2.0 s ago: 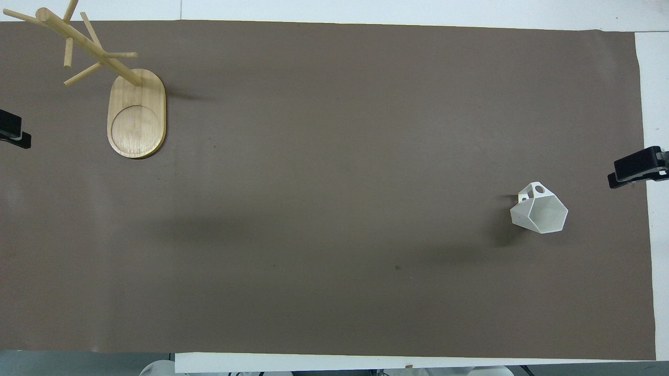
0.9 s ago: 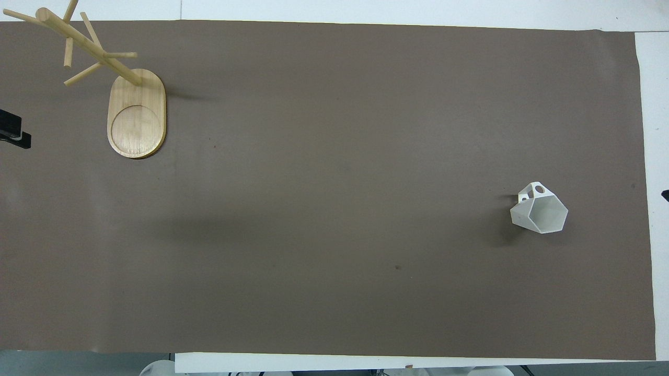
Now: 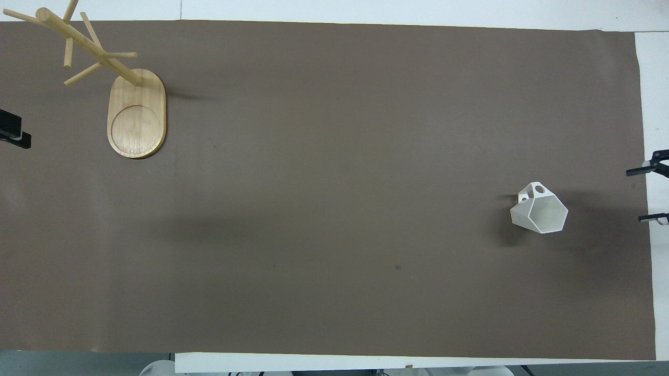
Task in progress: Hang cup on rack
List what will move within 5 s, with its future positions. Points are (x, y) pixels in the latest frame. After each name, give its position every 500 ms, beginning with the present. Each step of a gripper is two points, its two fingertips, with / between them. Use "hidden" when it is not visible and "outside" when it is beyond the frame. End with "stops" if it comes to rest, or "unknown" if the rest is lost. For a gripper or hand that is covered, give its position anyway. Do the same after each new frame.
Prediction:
white hexagonal cup: (539, 209) (539, 209) (539, 209) (539, 209) (539, 209) (539, 209) (538, 209) (524, 204) (458, 161) (362, 131) (287, 138)
robot's left gripper: (22, 140)/outside (22, 140)/outside (22, 140)/outside (22, 140)/outside (22, 140)/outside (22, 140)/outside (22, 140)/outside (22, 140)/outside (22, 139)/outside (23, 120)/outside (123, 116)/(67, 117)
robot's right gripper: (625, 175)/(637, 217) (562, 181)/(572, 218) (543, 182)/(553, 220) (540, 190)/(550, 227) (535, 193)/(544, 230) (525, 195)/(535, 232) (522, 198)/(532, 235) (507, 196)/(516, 226) (440, 151)/(445, 182) (353, 126)/(351, 157) (287, 132)/(279, 163)

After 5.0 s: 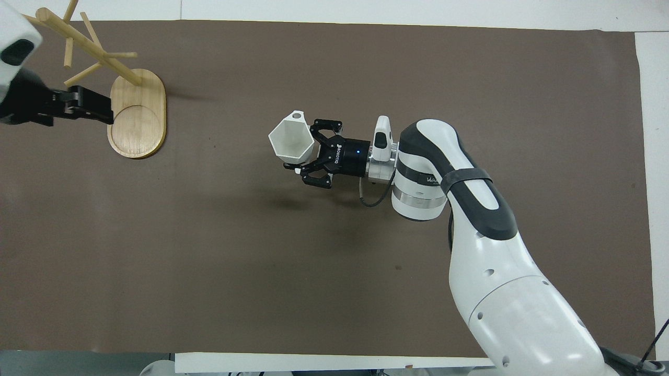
white hexagonal cup: (292, 138) (253, 139) (239, 146) (240, 146) (241, 146) (241, 145) (241, 131) (236, 105) (191, 74) (161, 65) (150, 66)
robot's left gripper: (112, 116)/(55, 117) (214, 119)/(167, 119) (228, 126)/(182, 125) (239, 133)/(192, 134) (233, 142)/(205, 143) (224, 144)/(218, 144) (223, 139)/(218, 140) (214, 108)/(209, 109) (171, 77)/(168, 79) (137, 78)/(134, 80) (132, 78)/(129, 81)
robot's right gripper: (290, 133)/(283, 163) (247, 139)/(237, 171) (244, 140)/(233, 171) (244, 140)/(233, 171) (244, 139)/(234, 171) (245, 139)/(234, 171) (261, 128)/(246, 166) (324, 119)/(316, 158) (442, 130)/(444, 169) (546, 150)/(553, 189) (620, 157)/(619, 201)

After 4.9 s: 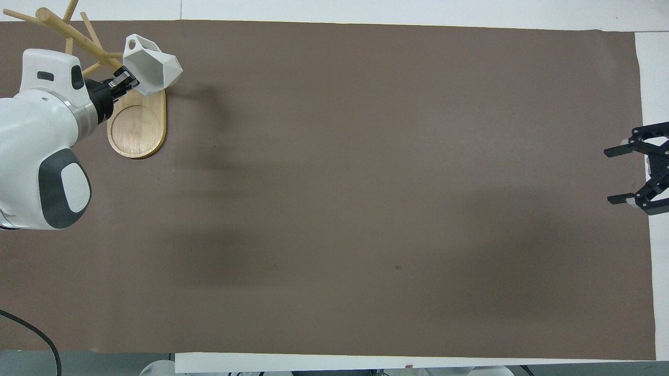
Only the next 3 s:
white hexagonal cup: (152, 66) (145, 68) (138, 72) (132, 76) stops
robot's left gripper: (132, 78)/(129, 81) (128, 79)/(125, 81) (113, 83)/(110, 86) (107, 74)/(96, 87) (74, 54)/(48, 83) (39, 99)/outside (28, 128)/outside
robot's right gripper: (608, 155)/(610, 199) (640, 166)/(620, 206) (658, 182)/(608, 196) (661, 194)/(608, 198) outside/(619, 195) (661, 194)/(605, 192) (661, 194)/(605, 192)

